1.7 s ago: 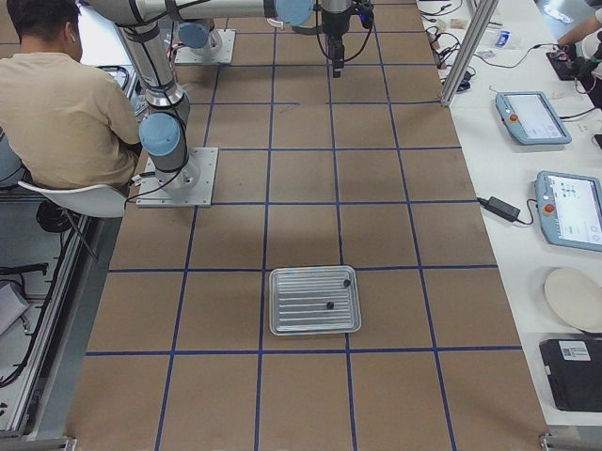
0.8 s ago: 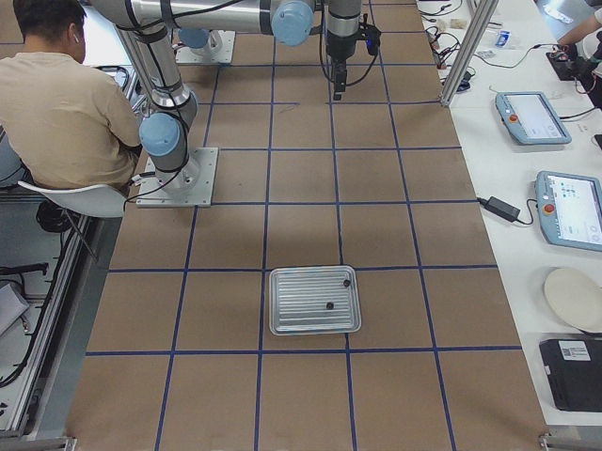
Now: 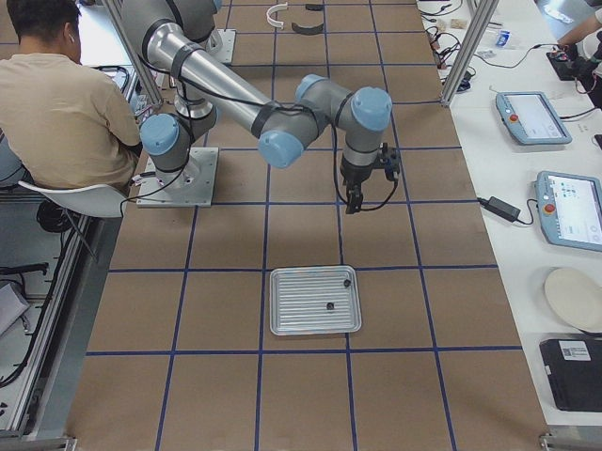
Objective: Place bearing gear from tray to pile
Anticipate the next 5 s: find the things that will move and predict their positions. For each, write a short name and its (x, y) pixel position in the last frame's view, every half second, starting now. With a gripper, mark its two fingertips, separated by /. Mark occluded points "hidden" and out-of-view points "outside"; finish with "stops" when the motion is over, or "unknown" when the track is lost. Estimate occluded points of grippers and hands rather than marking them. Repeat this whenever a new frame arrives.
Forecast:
robot's right gripper: (347, 186)/(350, 212) (338, 252)/(343, 281) (326, 284)/(333, 313) (325, 291)/(332, 316) (326, 294)/(332, 318) (327, 298)/(331, 316) (329, 303)/(331, 310) (353, 270)/(356, 277) (370, 192)/(371, 197) (359, 121)/(360, 125) (334, 88)/(334, 92)

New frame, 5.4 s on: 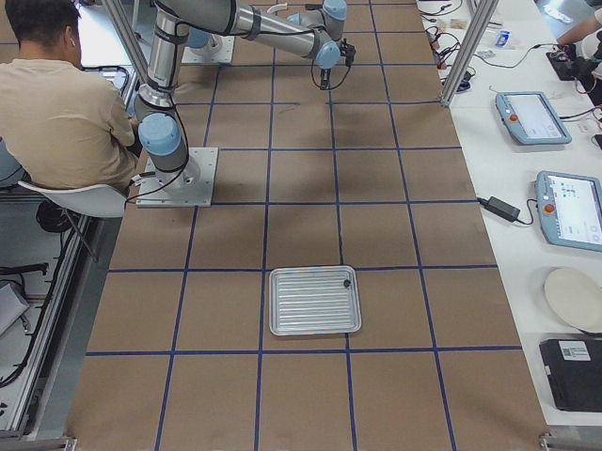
robot's left gripper: outside outside outside/(323, 1) (332, 16)/(333, 28) (331, 52)/(331, 65) (325, 75)/(325, 89) (324, 85)/(324, 99) (324, 91)/(323, 99) (323, 93)/(322, 98) (329, 81)/(329, 86) (343, 43)/(343, 47)
robot's right gripper: (324, 85)/(323, 89) (324, 82)/(323, 92) (348, 92)/(347, 110) (367, 138)/(369, 157) (374, 194)/(377, 217) (375, 249)/(377, 277) (367, 270)/(369, 297) (353, 267)/(354, 293) (353, 267)/(355, 294) (346, 275)/(349, 301) (343, 275)/(345, 299)

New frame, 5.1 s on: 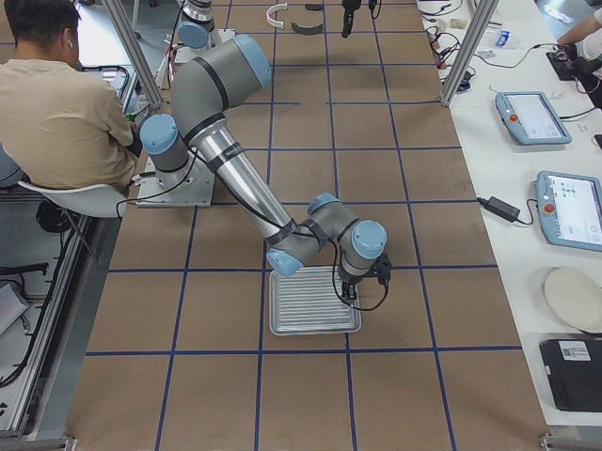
robot's left gripper: (344, 36)/(344, 40) (335, 12)/(335, 15) (320, 5)/(320, 8) (313, 11)/(313, 14) (309, 16)/(309, 18) (306, 19)/(306, 22) (307, 16)/(307, 22) (312, 5)/(312, 13) outside outside (331, 2)/(329, 12)
robot's right gripper: (342, 275)/(344, 299) (343, 275)/(345, 298) (347, 276)/(349, 298) (348, 280)/(349, 294) (350, 282)/(350, 289) (364, 252)/(365, 258) (369, 165)/(370, 171) (343, 100)/(343, 104) (318, 89)/(317, 93) (314, 89)/(313, 96) (343, 83)/(343, 100)

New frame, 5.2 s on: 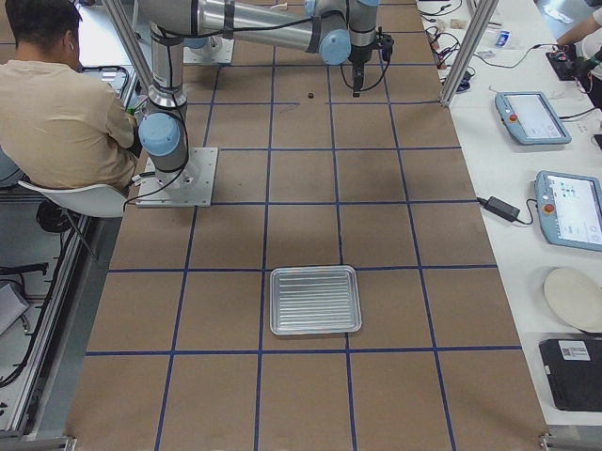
robot's left gripper: (331, 14)/(328, 25) (323, 50)/(321, 62) (316, 75)/(314, 87) (314, 85)/(312, 98) (313, 89)/(311, 99) (312, 92)/(311, 97) (319, 83)/(318, 86) (337, 35)/(337, 38) outside/(334, 0) outside (312, 2)/(312, 5)
robot's right gripper: (355, 78)/(355, 96) (342, 61)/(343, 80) (336, 69)/(337, 87) (339, 71)/(340, 88) (339, 64)/(340, 82) stops

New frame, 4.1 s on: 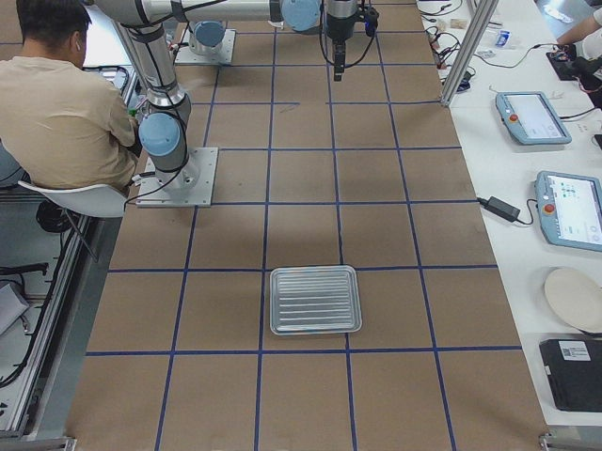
robot's left gripper: outside outside (310, 5)/(310, 7) (305, 11)/(305, 13) (302, 12)/(303, 15) (301, 15)/(301, 17) (302, 16)/(302, 18) (304, 17)/(304, 19) (305, 13)/(305, 19) (310, 3)/(310, 10) outside

